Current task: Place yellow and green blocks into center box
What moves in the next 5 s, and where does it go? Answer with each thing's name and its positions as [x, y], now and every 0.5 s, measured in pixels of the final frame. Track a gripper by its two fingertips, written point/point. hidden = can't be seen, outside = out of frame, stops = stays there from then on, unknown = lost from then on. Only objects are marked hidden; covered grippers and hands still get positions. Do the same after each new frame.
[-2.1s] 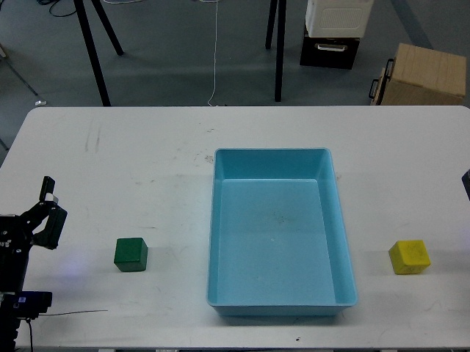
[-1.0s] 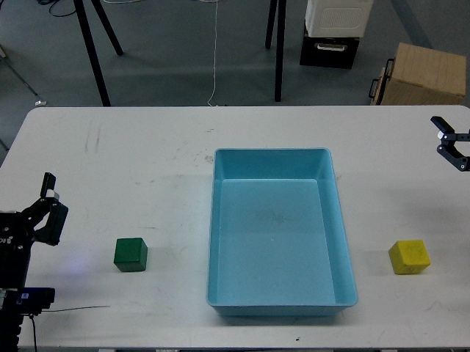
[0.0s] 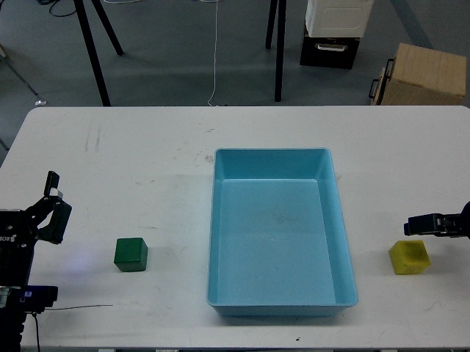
yellow block: [410, 257] [410, 257] [410, 253] [395, 217] [296, 174] [284, 227] [284, 244] stops
left gripper: [0, 174]/[53, 173] [0, 176]/[54, 175] [0, 178]/[55, 177] [0, 182]/[56, 180] [0, 181]/[57, 180] [0, 181]/[57, 180] [0, 180]/[57, 179] [0, 180]/[57, 179] [0, 178]/[55, 177] [0, 177]/[52, 176] [0, 163]/[35, 168]
right gripper: [410, 224]/[405, 231] [390, 245]/[388, 251] [385, 250]/[384, 254] [382, 217]/[384, 219] [281, 175]/[287, 173] [266, 226]/[274, 221] [271, 190]/[283, 195] [317, 58]/[330, 108] [372, 97]/[386, 130] [426, 147]/[445, 157] [455, 166]/[469, 166]

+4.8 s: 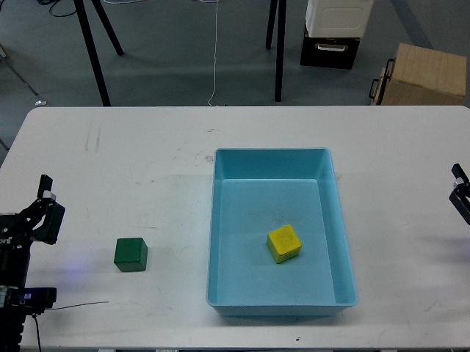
left gripper: [0, 177]/[46, 177] [0, 132]/[12, 150] [42, 77]/[67, 130] [123, 95]/[119, 148] [162, 168]/[124, 189] [144, 217]/[109, 207] [150, 241]/[120, 231] [153, 243]/[123, 233] [151, 247]/[125, 237] [146, 251]/[125, 242] [142, 254]/[125, 245]
right gripper: [456, 166]/[469, 166] [453, 166]/[469, 166] [451, 164]/[469, 164] [449, 162]/[469, 162] [449, 163]/[469, 163] [449, 164]/[469, 164] stops

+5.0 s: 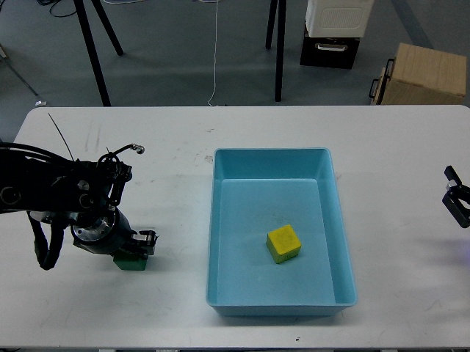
green block: [130, 253] [160, 199] [207, 169] [240, 192] [265, 231] [266, 246] [246, 276] [242, 282] stops
left gripper: [142, 254]/[125, 245] [174, 202]/[154, 193] [224, 176]/[199, 163] [256, 197]/[232, 185] [279, 232]/[256, 221] [290, 213]/[262, 207] [328, 96]/[289, 122] [279, 11]/[287, 37] [151, 0]/[195, 5] [35, 87]/[99, 102] [20, 184]/[82, 195]
right gripper: [449, 167]/[469, 167] [449, 167]/[469, 167] [449, 167]/[469, 167] [451, 168]/[469, 168] [451, 170]/[469, 170] [449, 169]/[469, 169] [445, 161]/[469, 161] [442, 157]/[469, 157] [444, 156]/[469, 156] [444, 163]/[469, 163] [431, 178]/[469, 179]

